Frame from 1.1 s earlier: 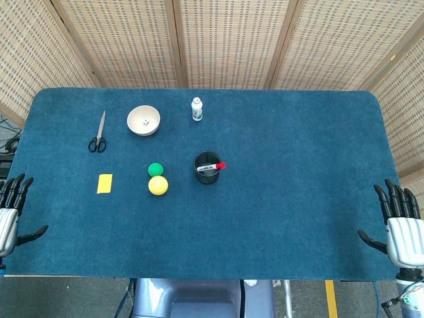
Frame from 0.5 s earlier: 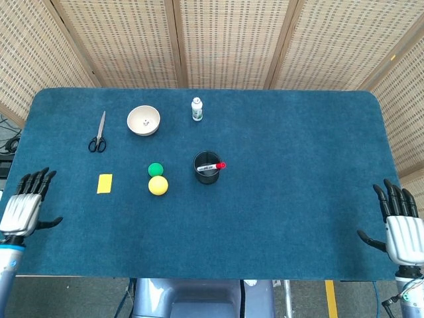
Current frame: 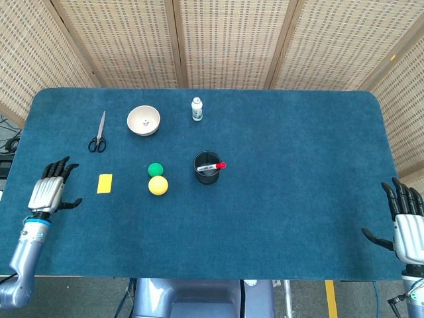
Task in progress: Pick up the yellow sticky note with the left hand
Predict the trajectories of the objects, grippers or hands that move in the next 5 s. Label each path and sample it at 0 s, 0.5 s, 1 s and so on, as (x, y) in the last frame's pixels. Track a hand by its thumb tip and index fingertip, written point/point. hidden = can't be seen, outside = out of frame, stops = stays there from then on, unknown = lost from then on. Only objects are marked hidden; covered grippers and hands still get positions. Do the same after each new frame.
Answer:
left hand: (81, 199)/(78, 165) (92, 196)/(90, 166) (98, 195)/(95, 166) (102, 195)/(99, 167) (104, 193)/(101, 165) (103, 188)/(101, 163) (100, 191)/(100, 179) (101, 192)/(100, 186) (103, 192)/(101, 187) stops

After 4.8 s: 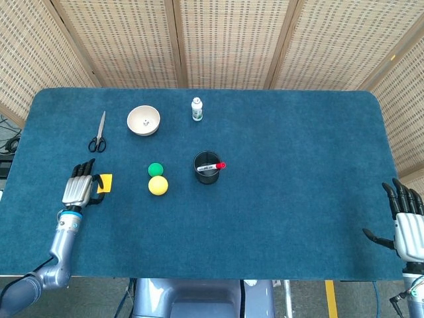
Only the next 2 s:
yellow sticky note: (105, 183) (105, 183) (105, 181) (103, 172) (97, 144)
left hand: (103, 193)/(103, 188) (103, 191)/(103, 188) (103, 188)/(103, 186) (99, 172)/(100, 168) (91, 150)/(90, 139)

